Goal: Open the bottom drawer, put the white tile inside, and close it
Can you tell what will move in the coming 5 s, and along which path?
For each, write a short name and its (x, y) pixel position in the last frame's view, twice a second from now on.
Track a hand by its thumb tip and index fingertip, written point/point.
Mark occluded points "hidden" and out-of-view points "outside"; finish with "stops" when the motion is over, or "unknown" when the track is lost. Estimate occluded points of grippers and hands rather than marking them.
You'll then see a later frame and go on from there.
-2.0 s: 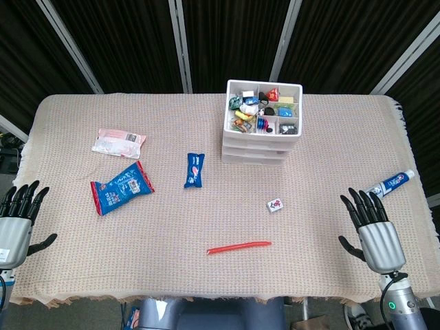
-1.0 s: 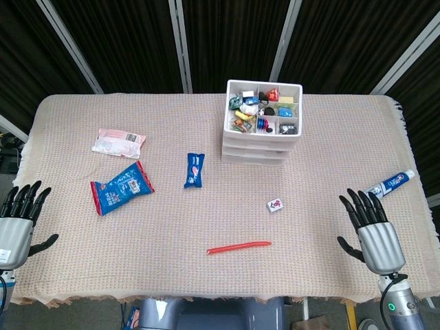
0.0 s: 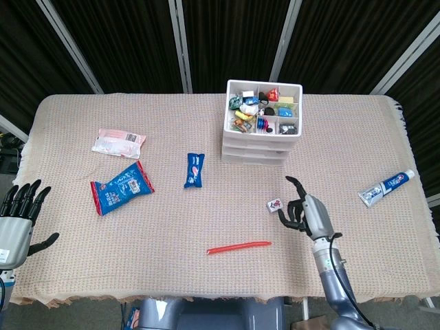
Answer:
clear plastic drawer: (254, 152) (254, 152) (254, 152) (254, 152) (254, 152) (254, 152) (254, 152) (252, 153) (248, 154) (247, 159) (247, 159)
right hand: (279, 210)/(286, 177) (247, 200)/(254, 176) (241, 188)/(248, 168) (240, 178)/(250, 160) (243, 169)/(254, 154) (242, 164)/(249, 153) (241, 161)/(246, 153) (236, 164)/(241, 156) (232, 171)/(236, 162) (231, 184)/(235, 172) (234, 194)/(239, 178)

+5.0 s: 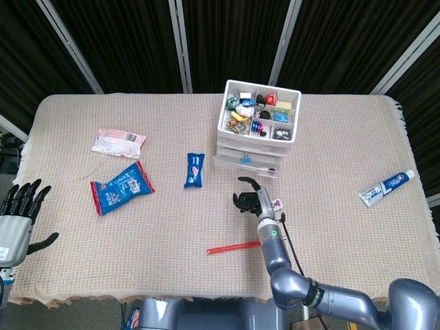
clear plastic drawer: (247, 159) (247, 159) (247, 159) (244, 164) (241, 170) stops
right hand: (234, 194)/(239, 178) (256, 183)/(260, 160) (266, 180)/(268, 164) (261, 187)/(261, 177) (257, 197)/(257, 182) (259, 207)/(266, 178) (280, 222)/(286, 188) (277, 223)/(282, 196) (272, 217)/(277, 195) (277, 214)/(280, 196) (277, 214)/(280, 196)

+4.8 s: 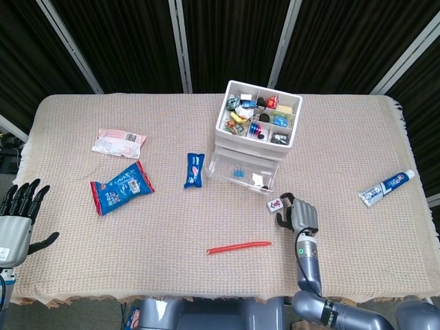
white mahjong tile with blue back: (275, 205) (275, 205) (273, 207) (276, 209) (285, 197) (275, 183) (256, 179) (243, 173) stops
right hand: (278, 213)/(280, 197) (274, 215)/(278, 194) (273, 215)/(277, 198) (276, 215)/(279, 203) (285, 205)/(288, 191) (274, 190)/(278, 176) (262, 186)/(267, 170) (254, 189)/(259, 175) (269, 207)/(262, 191) (261, 220)/(249, 206) (245, 220)/(234, 208)

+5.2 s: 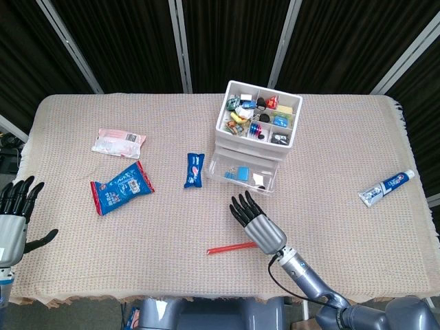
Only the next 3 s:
white mahjong tile with blue back: (243, 173) (243, 173) (245, 170) (248, 162) hidden hidden hidden
clear plastic drawer: (242, 170) (242, 170) (245, 166) (247, 160) (250, 154) stops
right hand: (241, 217)/(230, 205) (239, 211)/(228, 200) (245, 200)/(236, 189) (250, 192)/(241, 180) (259, 180)/(252, 169) (266, 186)/(257, 172) (271, 195)/(261, 177)

